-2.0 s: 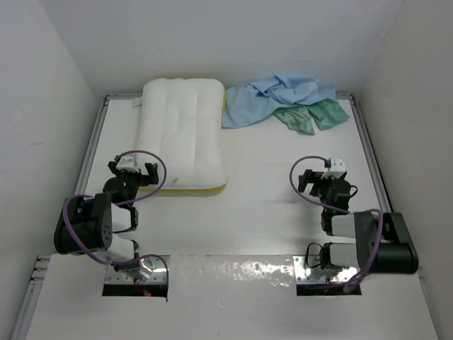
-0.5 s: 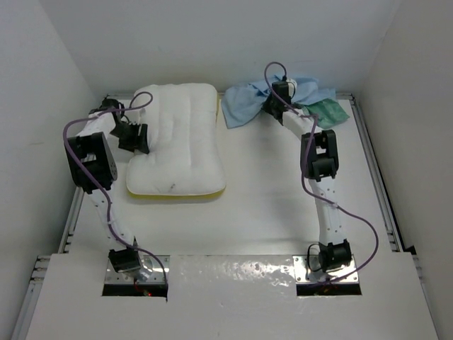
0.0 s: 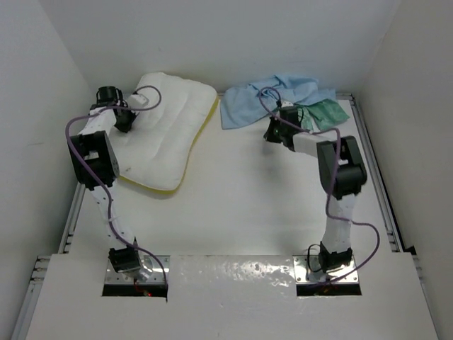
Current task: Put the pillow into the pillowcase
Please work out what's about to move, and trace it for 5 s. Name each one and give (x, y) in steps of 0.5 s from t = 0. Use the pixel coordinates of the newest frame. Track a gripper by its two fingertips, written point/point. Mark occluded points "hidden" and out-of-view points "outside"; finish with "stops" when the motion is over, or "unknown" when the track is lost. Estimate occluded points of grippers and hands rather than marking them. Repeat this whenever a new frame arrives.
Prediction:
white pillow with yellow edge: (162, 132) (168, 138) (175, 144) stops
blue and green pillowcase: (283, 102) (285, 103) (287, 104) (304, 130) (309, 139) (311, 152) (310, 169) (310, 173) (309, 183) (308, 198) (303, 198)
robot's left gripper: (129, 127)/(131, 128) (150, 116)/(153, 126) (125, 80)/(145, 97) (139, 76)/(157, 89) (145, 82)/(163, 93) (143, 89)/(161, 100) (144, 88)/(161, 99) (145, 96)/(162, 107) (144, 112)/(161, 122) (142, 113)/(158, 124) (155, 113)/(170, 125)
robot's right gripper: (264, 135)/(264, 135) (275, 87)/(298, 86) (289, 121)/(290, 121) (338, 159)/(351, 164) (297, 112)/(318, 114) (275, 147)/(276, 147) (316, 182)/(343, 187) (294, 115)/(310, 120) (262, 136)/(268, 137) (262, 192)/(268, 187) (289, 142)/(310, 142)

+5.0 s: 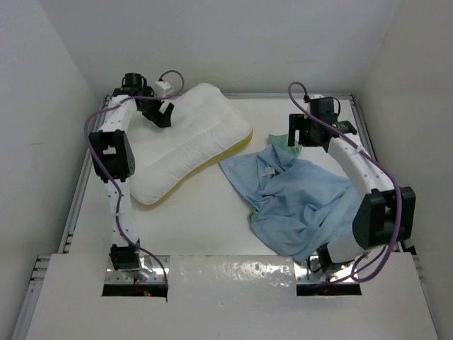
white pillow with yellow edge: (175, 144) (174, 158) (180, 179) (182, 183) (187, 180) (196, 171) (208, 180) (210, 176) (205, 169) (202, 171) (199, 169)
blue and green pillowcase: (303, 198) (303, 198) (297, 181) (295, 179) (298, 180) (302, 177) (305, 177) (311, 173) (311, 162) stops
robot's left gripper: (155, 113)/(170, 125) (168, 136)/(169, 138) (163, 156)/(160, 166) (183, 111)/(187, 131) (205, 150)/(206, 151) (210, 127)/(210, 128) (230, 144)/(230, 146) (226, 139)/(227, 140) (217, 114)/(225, 126) (242, 151)/(238, 173) (236, 182)/(236, 183)
robot's right gripper: (289, 142)/(310, 142) (296, 164)/(297, 164) (255, 109)/(256, 109) (269, 117)/(270, 117) (268, 127)/(268, 127) (274, 108)/(274, 108) (267, 111)/(268, 111) (264, 129)/(264, 129) (277, 123)/(280, 122) (270, 160)/(285, 163) (272, 174)/(284, 177)

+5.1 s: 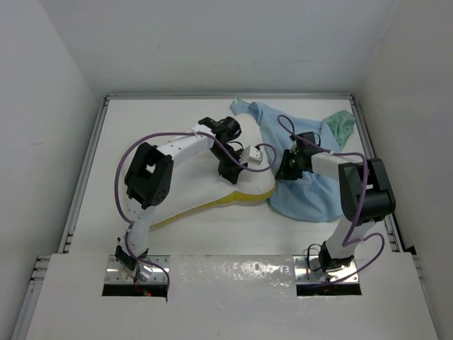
white pillow with yellow edge: (199, 169) (195, 160) (193, 163) (183, 176) (183, 176) (184, 174) (183, 174) (183, 176) (191, 169) (199, 156) (208, 155)
blue and green pillowcase: (308, 162) (315, 176) (317, 181) (311, 188) (311, 188) (311, 188) (311, 190) (311, 190) (312, 185) (314, 179) (316, 179)
robot's left gripper: (235, 182)/(235, 183) (229, 170)/(229, 171) (234, 172)/(228, 183) (210, 190)/(195, 209) (214, 122)/(214, 143) (222, 140)/(224, 155) (219, 151)/(219, 153) (222, 151)/(221, 153) (232, 143)/(232, 145) (232, 129)/(233, 131) (239, 130)/(239, 131)
robot's right gripper: (276, 177)/(279, 178) (292, 190)/(292, 190) (288, 177)/(310, 177) (271, 116)/(278, 117) (252, 129)/(258, 129) (257, 141)/(264, 141) (264, 147)/(273, 147) (265, 149)/(265, 149) (252, 132)/(253, 131) (245, 134)/(246, 134) (275, 113)/(276, 113)

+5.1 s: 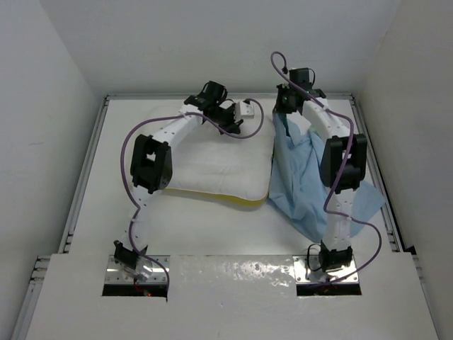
white pillow with yellow edge: (210, 154) (213, 156) (213, 153) (212, 149) (212, 149) (210, 149) (210, 149) (210, 149) (209, 147) (211, 138) (213, 129)
blue and green pillowcase: (316, 179) (319, 176) (316, 169) (313, 162) (312, 158) (313, 157) (312, 159) (312, 159) (313, 158) (317, 158) (317, 161)
robot's left gripper: (241, 130)/(241, 132) (246, 132)/(246, 134) (257, 129)/(258, 131) (252, 123)/(253, 125) (239, 120)/(240, 121) (225, 99)/(238, 113) (243, 139)/(239, 157) (241, 165)/(237, 184) (242, 167)/(242, 168) (242, 155)/(243, 156) (238, 148)/(238, 150)
robot's right gripper: (274, 111)/(274, 111) (252, 128)/(252, 128) (261, 125)/(261, 125) (275, 124)/(275, 124) (256, 123)/(260, 124) (286, 123)/(287, 123) (284, 160)/(289, 161) (280, 167)/(290, 170) (287, 172)/(287, 172) (275, 173)/(275, 173) (262, 180)/(280, 179)

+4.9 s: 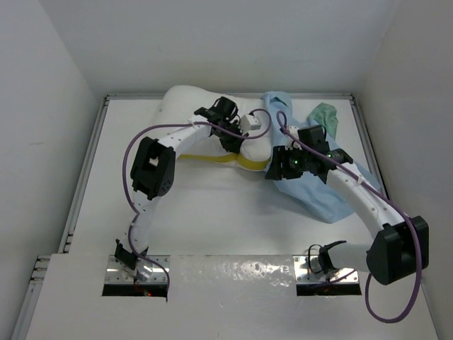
white pillow with yellow edge: (213, 130) (214, 129) (213, 128) (211, 124) (210, 123) (215, 127) (219, 134) (215, 136) (216, 139) (225, 152) (232, 162)
blue and green pillowcase: (319, 161) (312, 161) (305, 162) (297, 165) (297, 166) (292, 172) (289, 181) (290, 184) (294, 174) (294, 135) (293, 106)
robot's left gripper: (237, 150)/(238, 151) (238, 148)/(239, 150) (235, 146)/(236, 147) (229, 144)/(230, 145) (230, 141)/(231, 142) (237, 144)/(238, 145) (239, 151)/(236, 166) (164, 97)/(182, 102) (178, 130)/(187, 137) (201, 178)/(202, 189) (209, 113)/(212, 120)
robot's right gripper: (266, 177)/(275, 176) (267, 155)/(283, 158) (261, 150)/(261, 150) (244, 153)/(245, 153) (246, 154)/(252, 154) (238, 152)/(238, 152) (245, 157)/(264, 161) (269, 111)/(288, 116) (256, 113)/(260, 114) (206, 117)/(216, 117) (226, 99)/(247, 100)

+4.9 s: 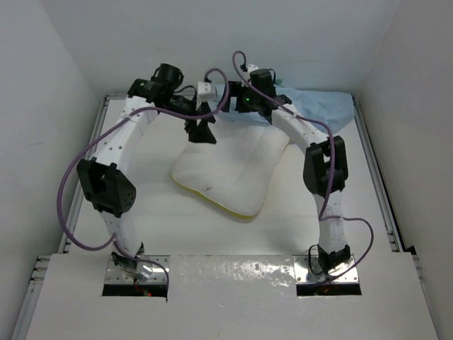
white pillow with yellow edge: (232, 162) (232, 162) (229, 162) (245, 163) (259, 171) (262, 172) (263, 172) (261, 167) (256, 141) (245, 129) (243, 165)
blue and green pillowcase: (293, 106) (293, 106) (292, 107) (274, 105) (248, 109) (242, 112) (242, 113) (242, 109) (224, 105) (176, 116) (170, 142)
robot's left gripper: (215, 123)/(216, 141) (209, 112)/(222, 124) (219, 96)/(233, 111) (224, 109)/(224, 110) (207, 146)/(210, 161) (164, 137)/(172, 145) (176, 140)/(189, 152) (191, 141)/(191, 141) (199, 120)/(200, 121) (216, 154)/(216, 155) (189, 119)/(191, 140)
robot's right gripper: (218, 107)/(238, 107) (260, 121)/(282, 127) (256, 154)/(275, 163) (267, 152)/(267, 152) (273, 136)/(287, 144) (240, 138)/(255, 133) (206, 175)/(227, 165) (222, 159)/(223, 159) (233, 104)/(234, 104) (214, 116)/(214, 117) (208, 169)/(210, 168)

